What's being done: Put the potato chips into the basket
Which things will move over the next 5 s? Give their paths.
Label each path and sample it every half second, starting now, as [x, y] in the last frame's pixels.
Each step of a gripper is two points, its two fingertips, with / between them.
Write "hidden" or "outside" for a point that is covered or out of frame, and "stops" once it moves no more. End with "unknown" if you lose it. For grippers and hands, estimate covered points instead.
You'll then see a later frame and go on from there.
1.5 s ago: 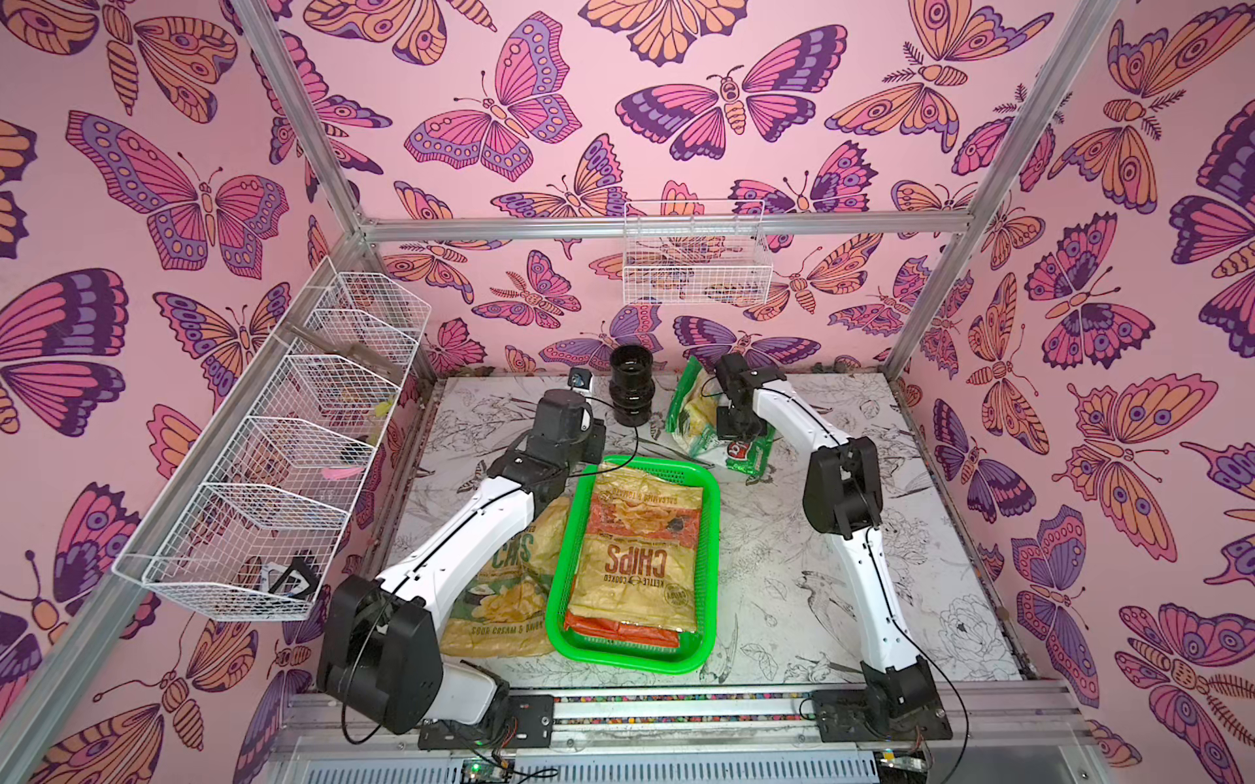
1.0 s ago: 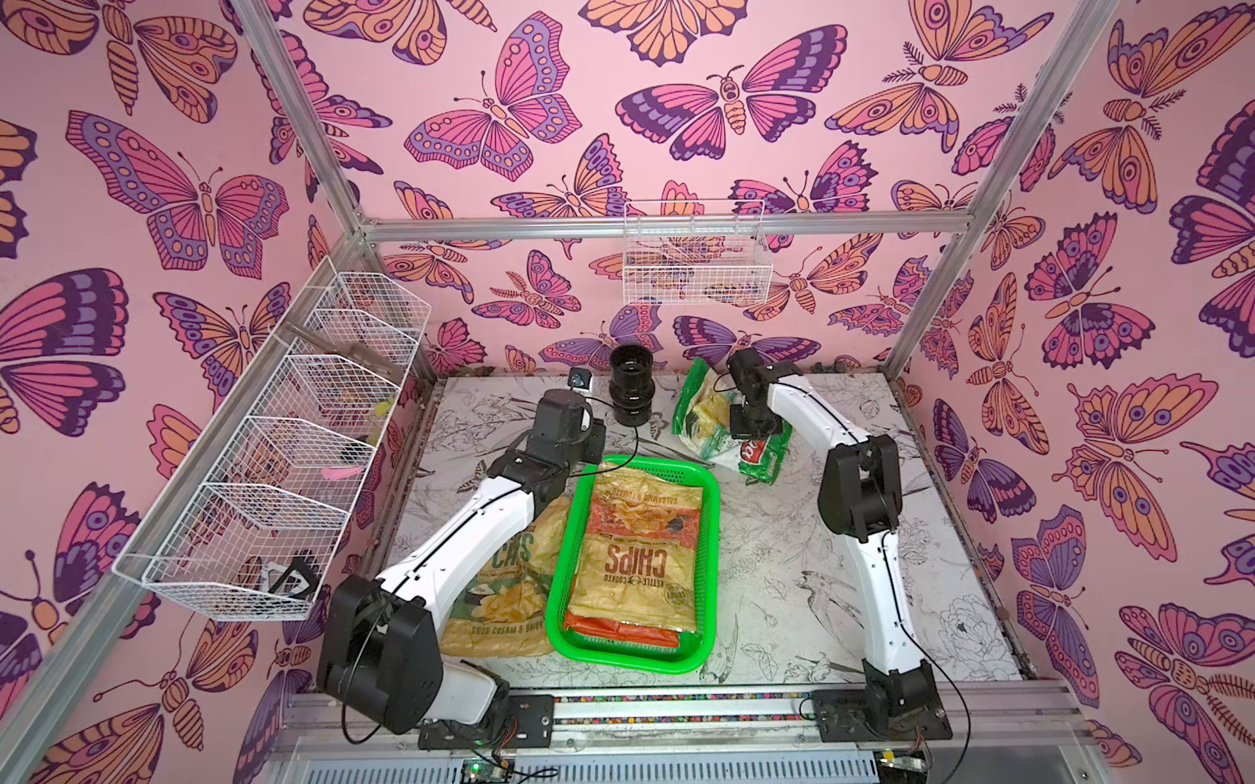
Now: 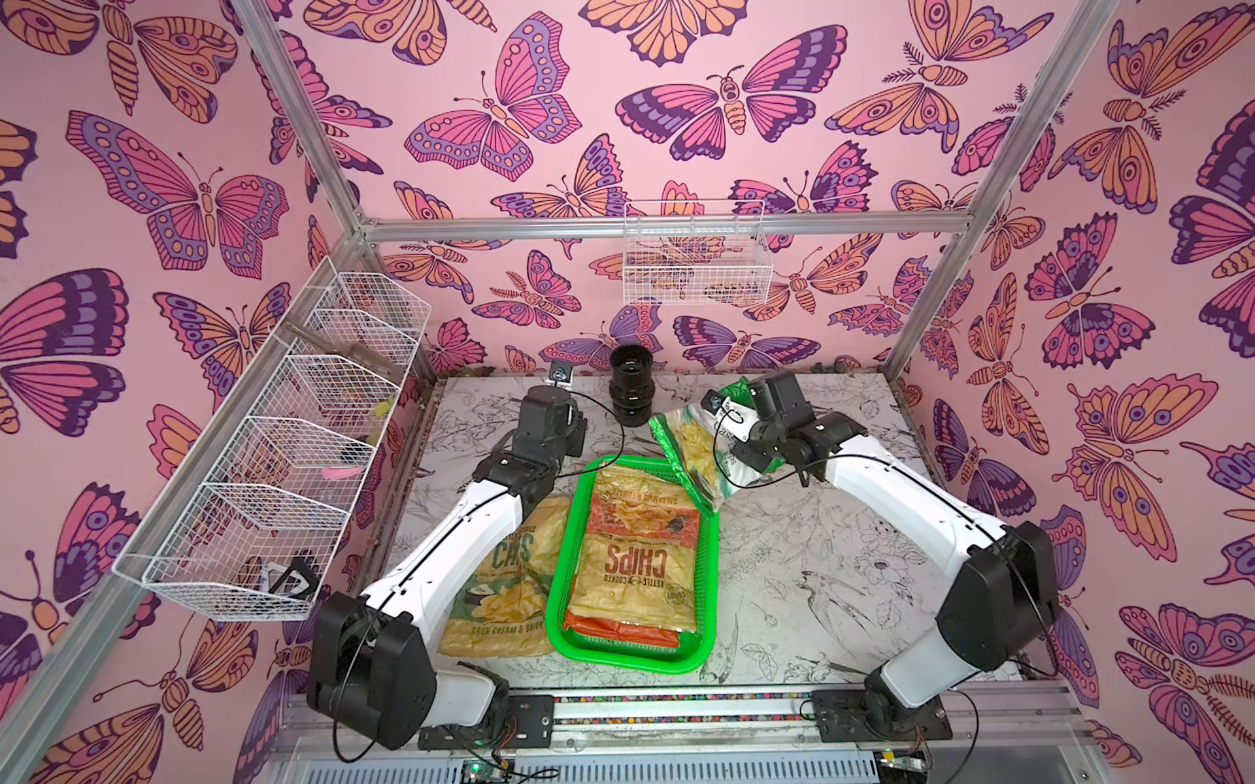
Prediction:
green and white cassava chips bag: [714, 445] [699, 475] [684, 505] [664, 535] [649, 553] stops
tan sour cream and onion chips bag: [508, 576] [508, 576] [508, 576] [508, 576] [508, 576] [508, 576] [508, 576] [508, 576] [508, 576] [506, 576] [488, 556]
robot's left gripper: [550, 409]/[572, 412] [531, 405]/[553, 407] [526, 404]/[548, 406] [524, 404]/[546, 406] [524, 404]/[546, 406] [522, 404]/[544, 406] [519, 408]/[546, 410] [494, 466]/[525, 457] [505, 547]/[526, 535] [520, 552]/[521, 552] [496, 528]/[497, 527]
robot's right gripper: [739, 434]/[739, 434] [706, 463]/[706, 462] [694, 482]/[694, 481] [667, 505]/[667, 505] [657, 509]/[650, 482] [652, 570]/[644, 538] [642, 574]/[638, 542] [661, 489]/[677, 460] [684, 459]/[709, 442] stops

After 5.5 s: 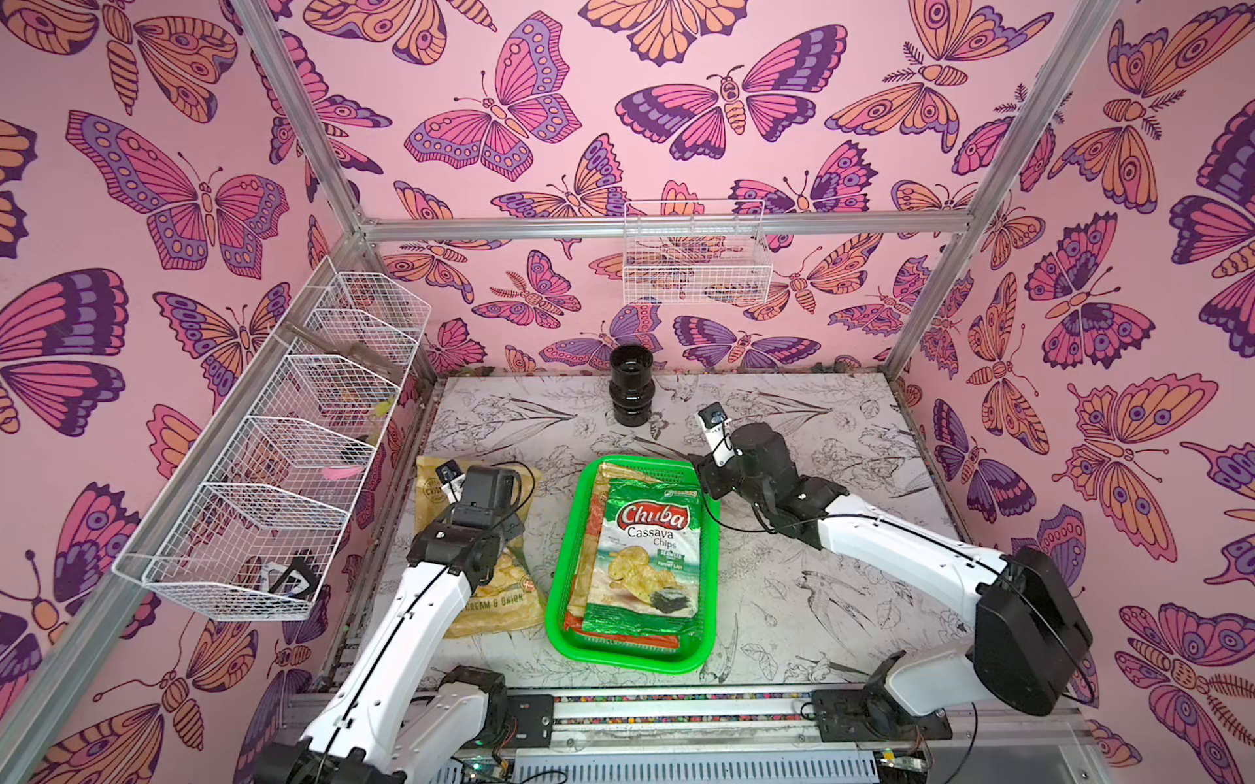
tan sour cream and onion chips bag: [477, 547] [480, 529] [485, 512] [492, 494] [536, 506] [580, 520] [613, 538] [630, 553] stops
robot's left gripper: [487, 521]/[487, 521] [485, 502]/[486, 501] [494, 491]/[495, 491] [499, 473]/[499, 472] [540, 477]/[540, 476] [584, 491]/[585, 490] [623, 509]/[624, 509] [640, 516]/[641, 515] [635, 528]/[651, 511] [626, 550]/[642, 531] [613, 556]/[630, 538]
robot's right gripper: [690, 457]/[716, 441] [692, 456]/[719, 440] [694, 455]/[721, 439] [694, 455]/[722, 439] [697, 454]/[724, 437] [707, 448]/[735, 431] [712, 444]/[741, 427] [712, 444]/[741, 428] [694, 462]/[717, 444] [644, 519]/[654, 505] [657, 531]/[672, 517]

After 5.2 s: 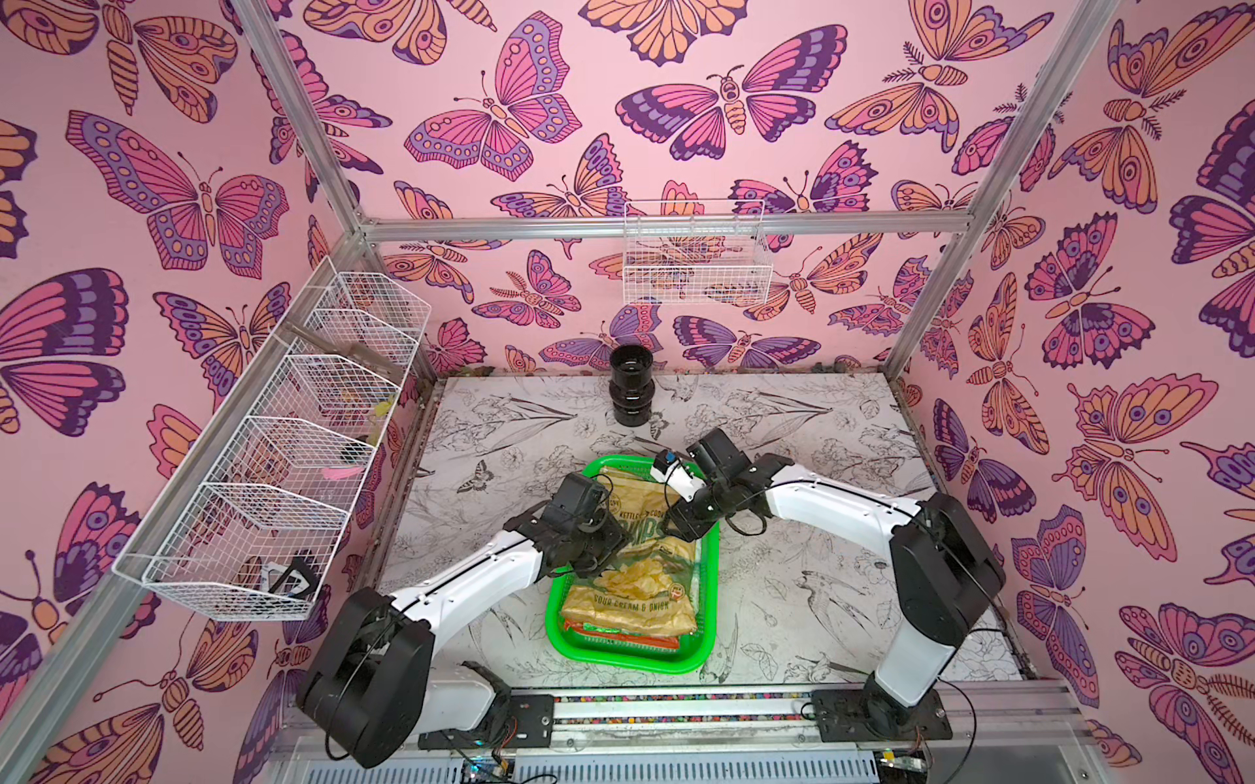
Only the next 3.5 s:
robot's left gripper: [612, 556]/[629, 539] [562, 479]/[598, 463] [435, 495]/[479, 472] [441, 504]/[483, 485] [453, 492]/[495, 475] [464, 494]/[507, 480] stops
robot's right gripper: [665, 531]/[681, 516] [711, 465]/[736, 458] [848, 485]/[878, 498] [863, 495]/[898, 504] [843, 473]/[876, 476] [840, 472]/[871, 475] [828, 478]/[876, 484] [828, 478]/[876, 484]

